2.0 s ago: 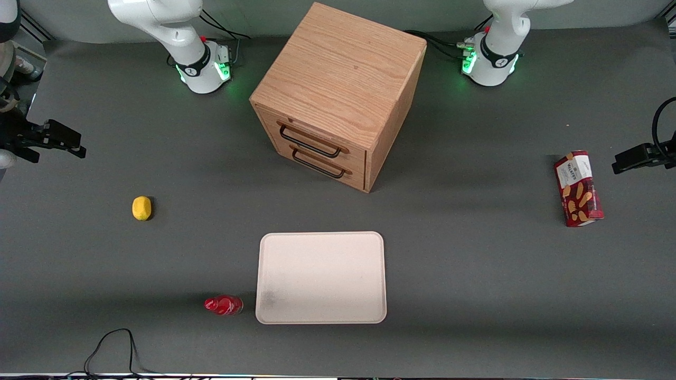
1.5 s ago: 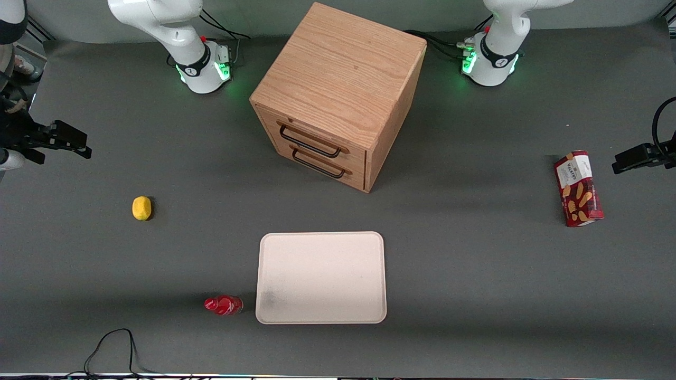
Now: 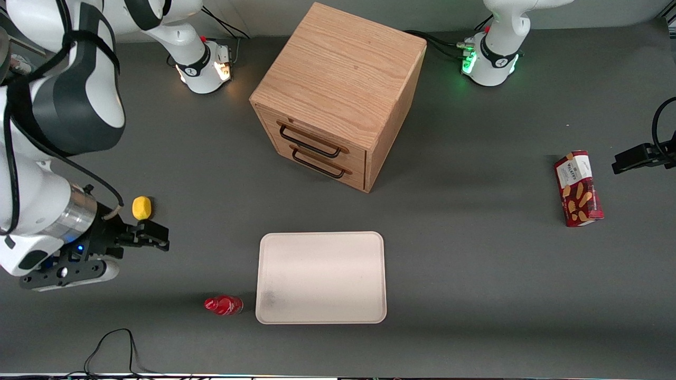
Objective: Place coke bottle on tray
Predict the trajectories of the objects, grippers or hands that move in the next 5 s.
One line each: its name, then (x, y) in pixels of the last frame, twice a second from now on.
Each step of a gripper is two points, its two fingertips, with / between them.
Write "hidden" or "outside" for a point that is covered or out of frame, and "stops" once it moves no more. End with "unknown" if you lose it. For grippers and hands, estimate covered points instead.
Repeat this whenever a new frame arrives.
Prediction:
red coke bottle: (224, 305) (224, 305) (224, 305) (224, 305) (224, 305) (224, 305) (224, 305) (224, 305) (224, 301) (204, 293) (169, 268)
gripper: (125, 254)/(167, 247) (138, 270)/(180, 262) (147, 289)/(188, 282) (172, 310)/(209, 303) (188, 319)/(222, 313) (198, 313)/(230, 308) (198, 311)/(231, 306) (207, 310)/(226, 307) (210, 306)/(222, 304) (188, 301)/(201, 298) (148, 273)/(163, 269)

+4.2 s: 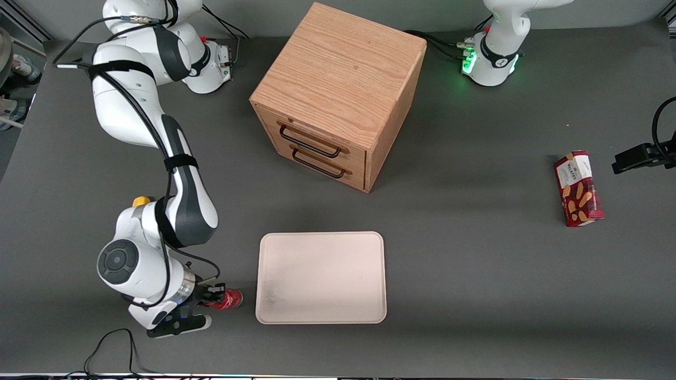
red coke bottle: (223, 299) (190, 289) (155, 253) (171, 227) (224, 219) (247, 257) (256, 273) (264, 290) (268, 295) stops
gripper: (208, 303)/(219, 301) (172, 292)/(186, 289) (129, 251)/(145, 247) (150, 226)/(166, 220) (205, 214)/(222, 209) (229, 257)/(244, 253) (247, 289)/(260, 286) (255, 296)/(267, 293) (256, 297)/(267, 294) (252, 298)/(271, 293) (221, 276)/(258, 269)

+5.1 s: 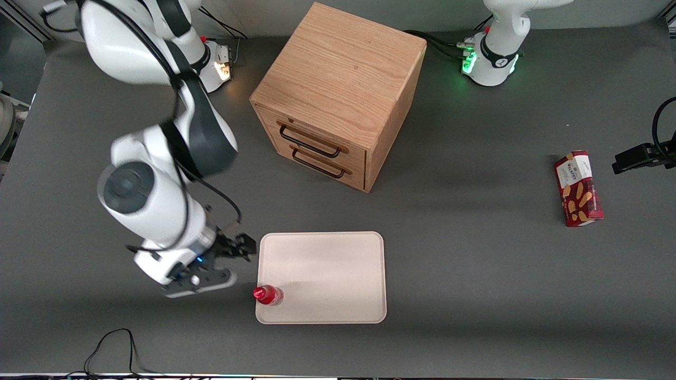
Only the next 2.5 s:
gripper: (207, 263)/(246, 256) (111, 200)/(155, 197) (67, 167)/(110, 164) (46, 170)/(89, 165) (42, 169)/(85, 164) (48, 163)/(90, 158)

